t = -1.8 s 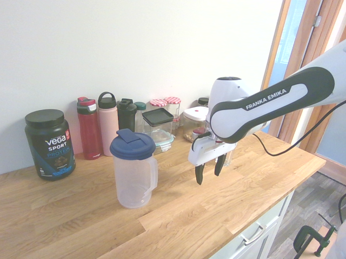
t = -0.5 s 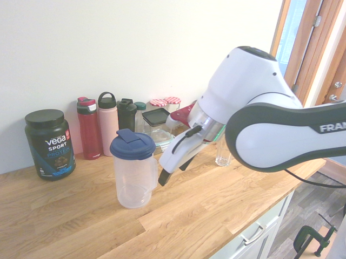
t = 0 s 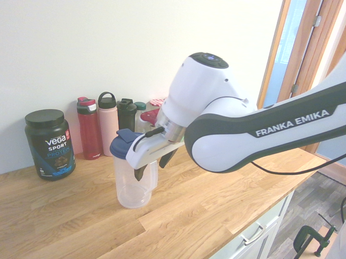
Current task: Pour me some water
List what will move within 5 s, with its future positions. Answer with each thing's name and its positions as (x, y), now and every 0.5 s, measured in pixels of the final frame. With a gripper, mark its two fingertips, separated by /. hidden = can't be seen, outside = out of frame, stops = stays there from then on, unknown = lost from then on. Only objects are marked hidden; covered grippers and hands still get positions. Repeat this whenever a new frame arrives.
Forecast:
clear pitcher with blue lid: (134, 169) (134, 169) (134, 169) (136, 168) (155, 162) (201, 152) (247, 142) (278, 132) (275, 126) (264, 125) (259, 130)
robot gripper: (138, 181)/(161, 168) (141, 179)/(158, 172) (144, 178)/(156, 172) (148, 176)/(158, 170) (167, 169)/(176, 163) (216, 155)/(221, 150) (265, 141)/(267, 137) (296, 127)/(295, 124) (290, 118)/(288, 114) (275, 115)/(273, 112) (268, 120)/(266, 117)

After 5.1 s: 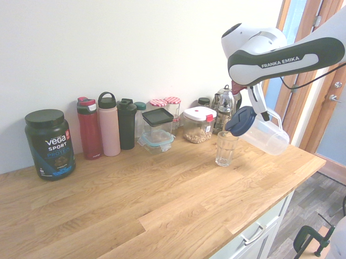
clear pitcher with blue lid: (259, 131) (259, 133) (261, 132) (269, 126) (270, 133) (270, 147) (249, 151) (211, 156) (174, 161) (143, 166) (141, 169)
robot gripper: (267, 121)/(265, 118) (267, 123)/(265, 120) (270, 122)/(268, 119) (282, 118)/(281, 114) (286, 128)/(285, 125) (285, 145)/(289, 141) (265, 151)/(270, 147) (225, 159)/(232, 155) (185, 167)/(194, 163) (152, 175)/(163, 170) (150, 178)/(160, 173)

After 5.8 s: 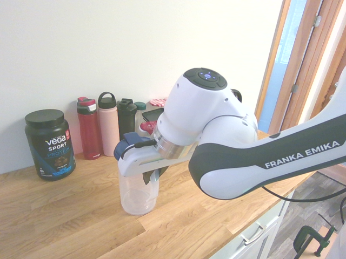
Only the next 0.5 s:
robot gripper: (146, 185)/(157, 179) (153, 196)/(169, 189)

